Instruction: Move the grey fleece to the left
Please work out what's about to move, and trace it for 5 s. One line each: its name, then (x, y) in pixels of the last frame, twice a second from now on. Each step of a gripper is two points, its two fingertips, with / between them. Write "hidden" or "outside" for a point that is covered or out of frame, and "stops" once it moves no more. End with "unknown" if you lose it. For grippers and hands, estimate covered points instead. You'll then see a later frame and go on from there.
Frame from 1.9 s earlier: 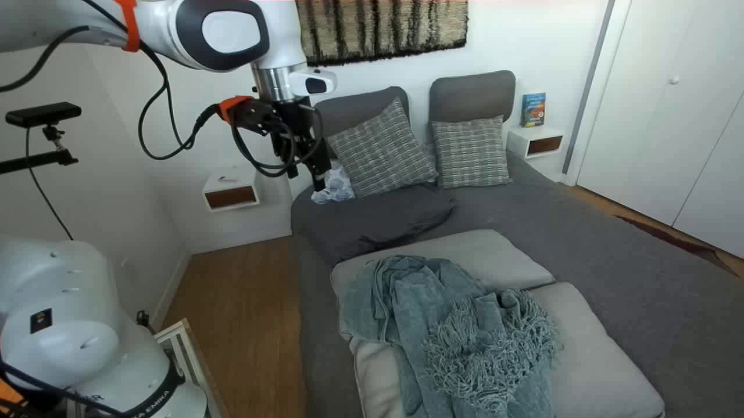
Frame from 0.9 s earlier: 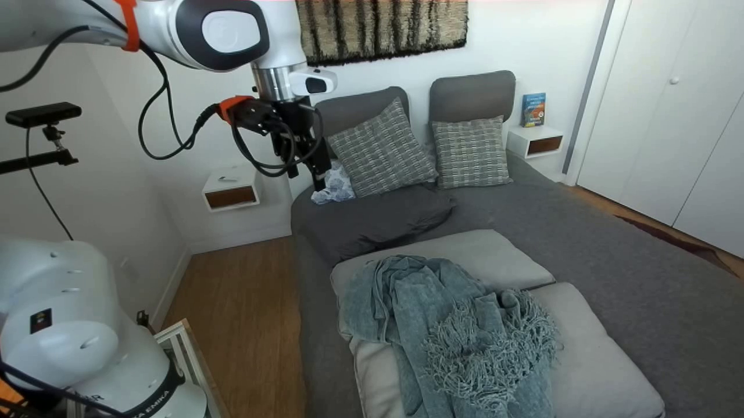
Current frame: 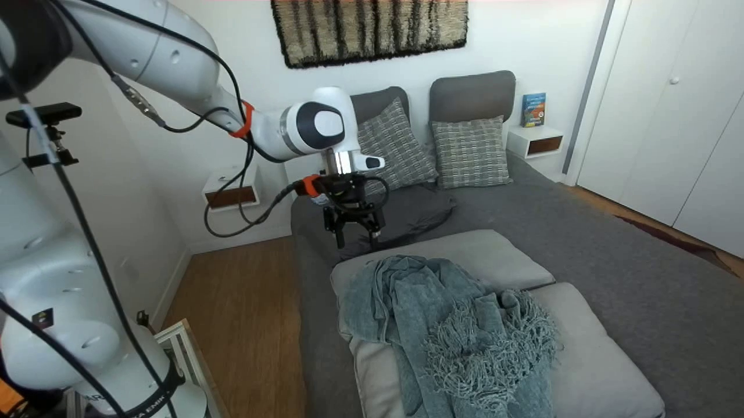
gripper: (374, 247)/(344, 247) (381, 259)/(350, 260) (389, 261)/(358, 265) (390, 290)/(359, 291) (392, 302)/(371, 304) (388, 301)/(382, 302) (393, 302)/(381, 304) (391, 302)/(380, 305) (382, 304)/(381, 304) (365, 297)/(364, 297) (342, 268)/(342, 268)

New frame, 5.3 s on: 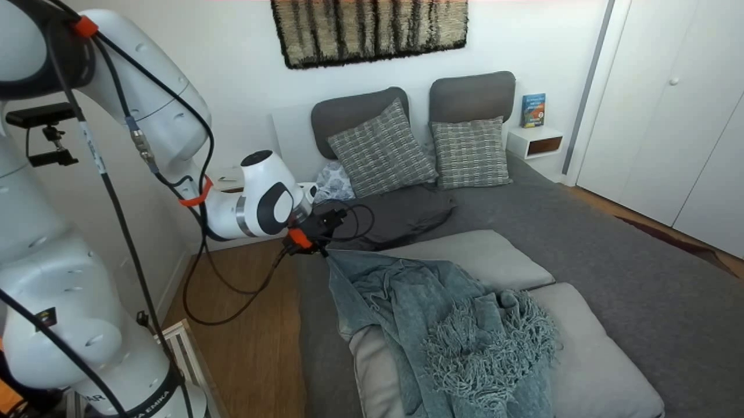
grey fringed fleece blanket: (449, 330) (447, 329) (444, 324) (446, 319) (446, 318) (446, 318) (444, 317) (441, 315) (438, 312) (435, 311) (431, 309)
gripper: (326, 254)/(325, 254) (320, 252)/(320, 252) (326, 218)/(326, 219) (331, 160)/(330, 160) (335, 162)/(335, 162) (336, 163)/(336, 163) (342, 160)/(342, 161) (345, 148)/(344, 148) (340, 145)/(339, 145) (335, 142)/(335, 142) (335, 139)/(334, 139)

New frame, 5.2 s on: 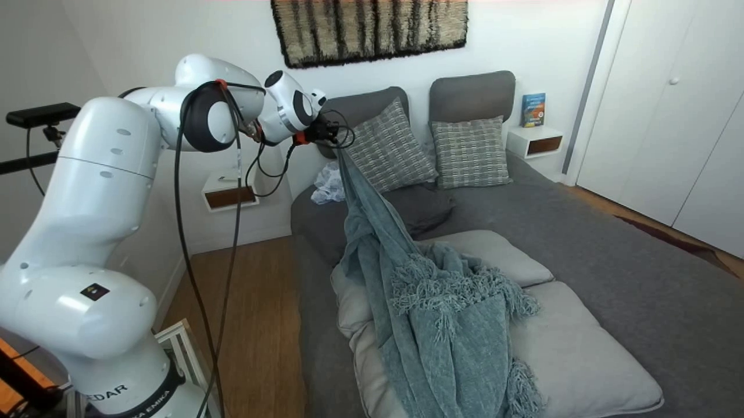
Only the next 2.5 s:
gripper: (335, 141)/(335, 141) (337, 143)/(325, 145) (330, 153)/(308, 149) (329, 160)/(308, 154) (339, 166)/(316, 162) (379, 159)/(355, 159)

